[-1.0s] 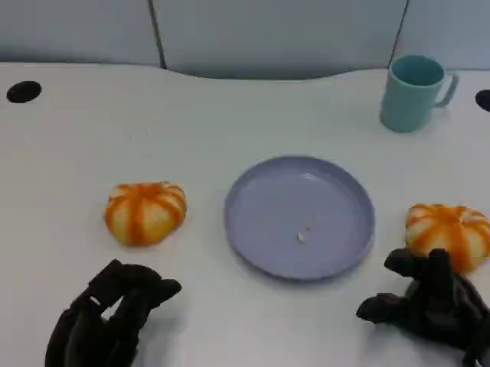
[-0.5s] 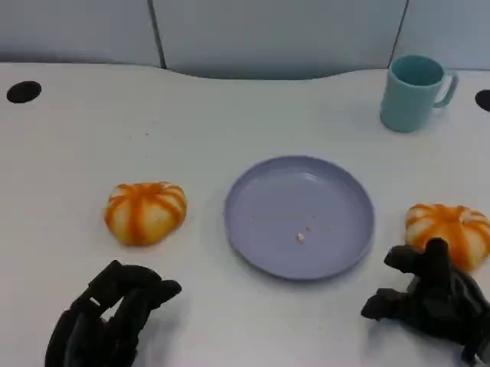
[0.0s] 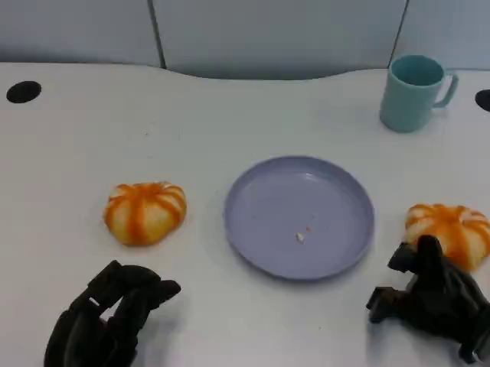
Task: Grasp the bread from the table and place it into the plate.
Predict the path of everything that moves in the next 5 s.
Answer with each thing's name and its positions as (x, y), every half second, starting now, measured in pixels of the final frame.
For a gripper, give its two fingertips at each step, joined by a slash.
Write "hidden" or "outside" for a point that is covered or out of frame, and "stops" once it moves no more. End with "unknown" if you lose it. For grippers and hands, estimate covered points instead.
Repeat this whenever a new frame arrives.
orange-striped round bread: (145, 213) (145, 213) (145, 213) (145, 213) (145, 213) (145, 213) (147, 213) (149, 211) (155, 199) (162, 187) (195, 131)
left gripper: (145, 291)/(178, 287) (153, 287)/(167, 242) (147, 275)/(166, 197) (136, 272)/(168, 179) (132, 259)/(166, 177) (134, 252)/(166, 179) (139, 251)/(168, 182) (144, 248)/(170, 184) (152, 236)/(176, 185) (159, 224)/(181, 186) (191, 173)/(212, 135)
right gripper: (374, 320)/(390, 265) (369, 320)/(386, 266) (363, 322)/(378, 268) (361, 322)/(375, 268) (361, 323)/(376, 270) (361, 325)/(376, 272) stops

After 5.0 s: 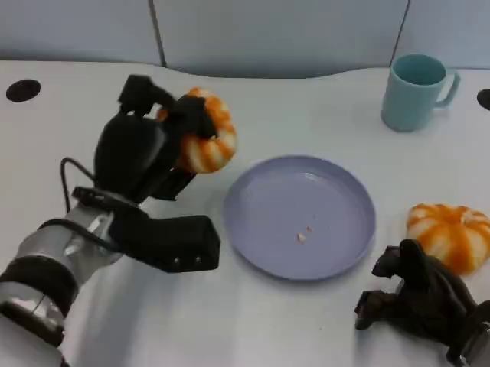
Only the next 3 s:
orange-striped round bread: (195, 131) (280, 167) (303, 190) (299, 214) (296, 229) stops
left gripper: (191, 173)/(212, 135) (266, 201)/(297, 166) (290, 219)/(322, 188) (282, 221)/(321, 171) (271, 213)/(299, 137) (211, 218)/(232, 142) (156, 269)/(192, 251)
right gripper: (360, 327)/(374, 273) (358, 328)/(372, 274) (351, 334)/(365, 279) (351, 334)/(365, 279) (352, 333)/(365, 278) (354, 330)/(368, 275) (357, 327)/(370, 273)

